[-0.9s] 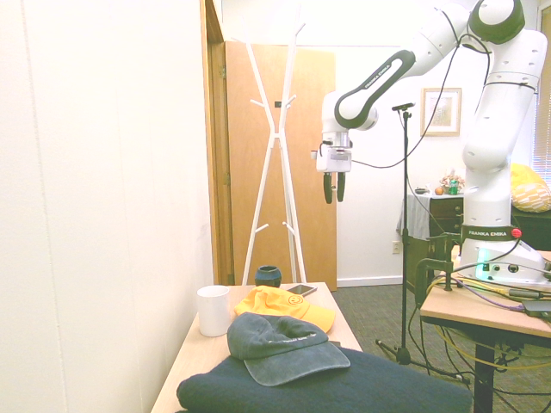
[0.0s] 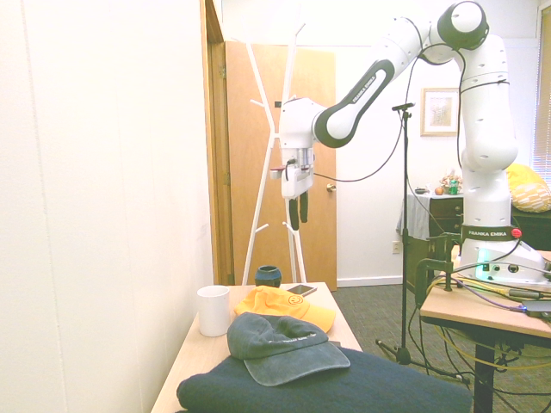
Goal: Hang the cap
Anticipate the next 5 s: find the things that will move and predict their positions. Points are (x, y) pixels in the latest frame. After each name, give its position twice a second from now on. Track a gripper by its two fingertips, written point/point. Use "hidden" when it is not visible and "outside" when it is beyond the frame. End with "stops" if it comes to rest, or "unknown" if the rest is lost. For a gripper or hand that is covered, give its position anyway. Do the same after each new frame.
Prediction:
yellow cap: (282, 310) (282, 310) (282, 310) (282, 310) (283, 309) (284, 307) (246, 253) (266, 147) (289, 91) (299, 88) (296, 116)
robot gripper: (295, 230)/(304, 222) (262, 273)/(268, 259) (254, 297)/(258, 283) (256, 297)/(259, 290) (259, 296)/(261, 292) (259, 293)/(261, 290) (253, 226)/(256, 224) (267, 117)/(269, 115) (288, 60)/(291, 59) (296, 61)/(299, 60) (295, 91)/(298, 90)

